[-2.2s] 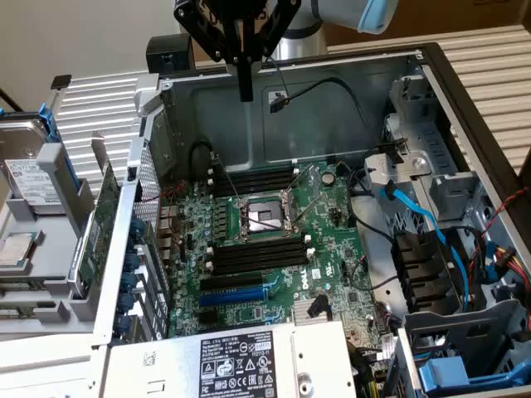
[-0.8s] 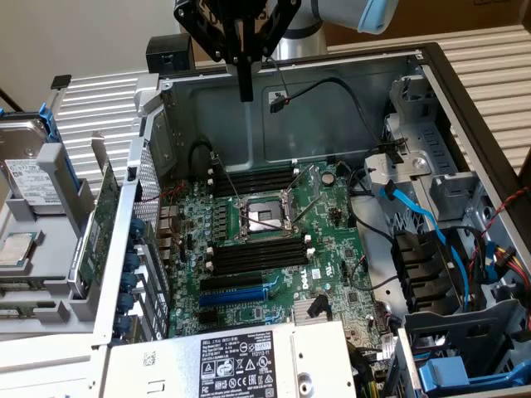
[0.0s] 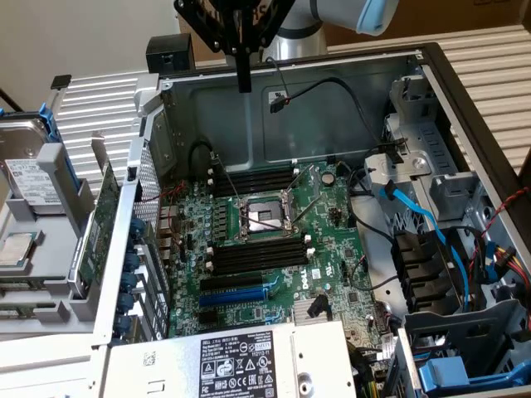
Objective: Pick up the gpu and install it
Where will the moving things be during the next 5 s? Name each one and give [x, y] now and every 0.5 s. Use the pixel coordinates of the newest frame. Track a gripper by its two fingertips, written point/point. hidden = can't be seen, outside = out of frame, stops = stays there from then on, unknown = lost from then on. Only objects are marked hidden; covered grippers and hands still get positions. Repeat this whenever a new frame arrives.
black robot gripper: [242, 92]/[248, 91] [228, 94]/[234, 93] [214, 96]/[220, 95] [199, 97]/[205, 97] [180, 100]/[186, 99] [160, 102]/[167, 101] [141, 104]/[147, 104] [122, 107]/[128, 106] [102, 109]/[108, 108] [82, 111]/[88, 110] [63, 114]/[68, 113]

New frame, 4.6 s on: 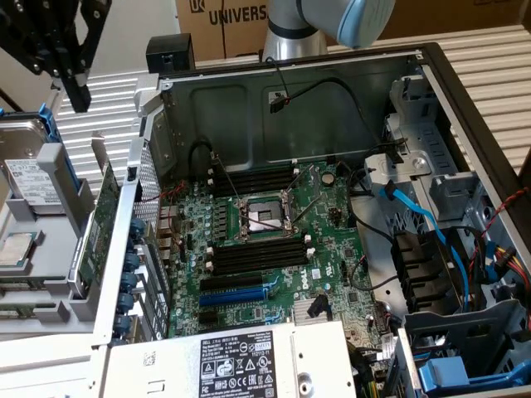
black robot gripper: [78, 112]/[84, 111] [59, 114]/[65, 113] [43, 116]/[48, 115] [35, 117]/[41, 116] [33, 117]/[39, 116] [33, 117]/[39, 116] [32, 117]/[38, 116] [30, 117]/[36, 116] [28, 118]/[33, 117] [25, 119]/[31, 118] [22, 124]/[28, 123]

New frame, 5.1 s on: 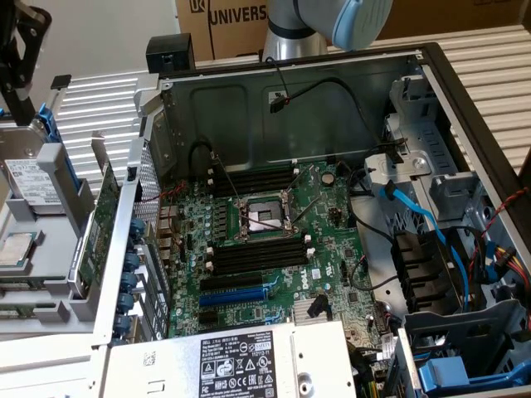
black robot gripper: [22, 125]/[27, 124] [21, 131]/[27, 131] [22, 138]/[28, 137] [25, 146]/[31, 145] [28, 154]/[35, 153] [30, 160]/[38, 159] [31, 163]/[41, 161] [31, 166]/[45, 164] [32, 169]/[48, 167] [32, 172]/[50, 170] [32, 176]/[51, 173]

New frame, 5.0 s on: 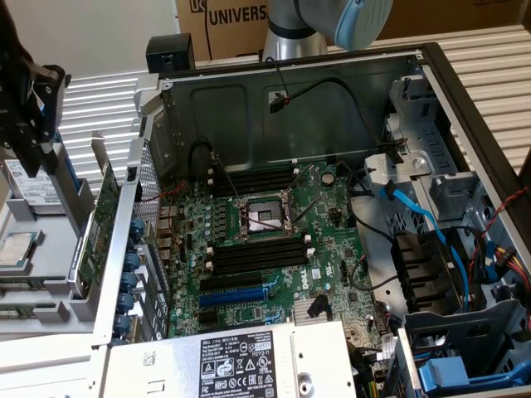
black robot gripper: [32, 176]/[51, 173] [35, 183]/[57, 179] [38, 190]/[63, 186] [41, 197]/[69, 192] [44, 205]/[75, 198] [50, 214]/[80, 207] [53, 221]/[84, 214] [55, 226]/[86, 220] stops

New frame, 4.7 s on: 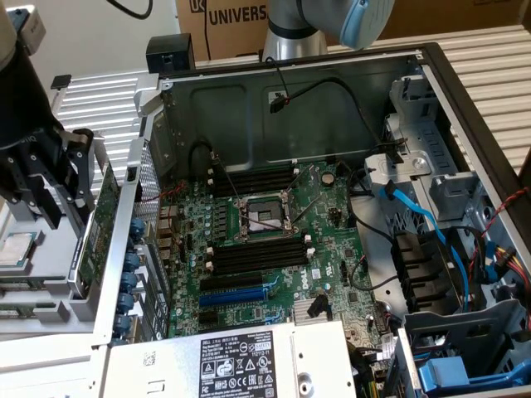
black robot gripper: [55, 227]/[86, 221] [56, 230]/[87, 224] [57, 232]/[88, 227] [58, 235]/[89, 230] [59, 237]/[89, 232] [61, 240]/[91, 235] [63, 242]/[92, 238] [65, 244]/[93, 241] [67, 247]/[95, 244] [70, 249]/[97, 246] [71, 250]/[98, 248]

